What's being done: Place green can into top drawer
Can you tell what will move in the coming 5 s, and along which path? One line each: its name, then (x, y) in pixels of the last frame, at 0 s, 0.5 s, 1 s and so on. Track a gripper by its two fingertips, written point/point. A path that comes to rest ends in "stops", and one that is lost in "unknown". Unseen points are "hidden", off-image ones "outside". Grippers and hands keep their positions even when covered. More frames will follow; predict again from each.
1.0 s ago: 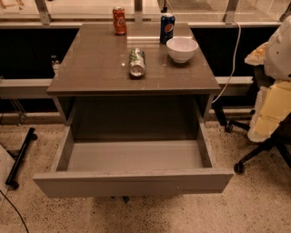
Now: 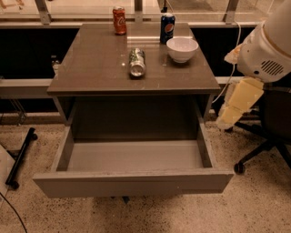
robot gripper with yellow fingers: (222, 126)/(222, 112) (206, 115)/(207, 103) (191, 104)/(193, 94) (174, 91)/(177, 83) (156, 77)/(160, 69) (144, 74)/(148, 66) (134, 70)/(138, 62) (128, 68)/(132, 60) (125, 68)/(129, 60) (122, 72)/(126, 63) (121, 72)/(127, 62)

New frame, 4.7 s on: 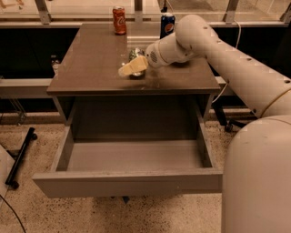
green can: (137, 62) (133, 61) (130, 59) (129, 57) (134, 58) (153, 73) (173, 97) (178, 122) (175, 133) (170, 137) (163, 140)
robot gripper with yellow fingers: (121, 73)/(126, 65) (122, 71)/(128, 61) (123, 68)/(131, 57) (125, 66)/(134, 54) (130, 68)/(139, 56) (152, 85)/(164, 70) (173, 110)/(185, 94) (178, 133)/(190, 118) (174, 142)/(186, 130) (166, 145)/(177, 134) (158, 146)/(168, 135)

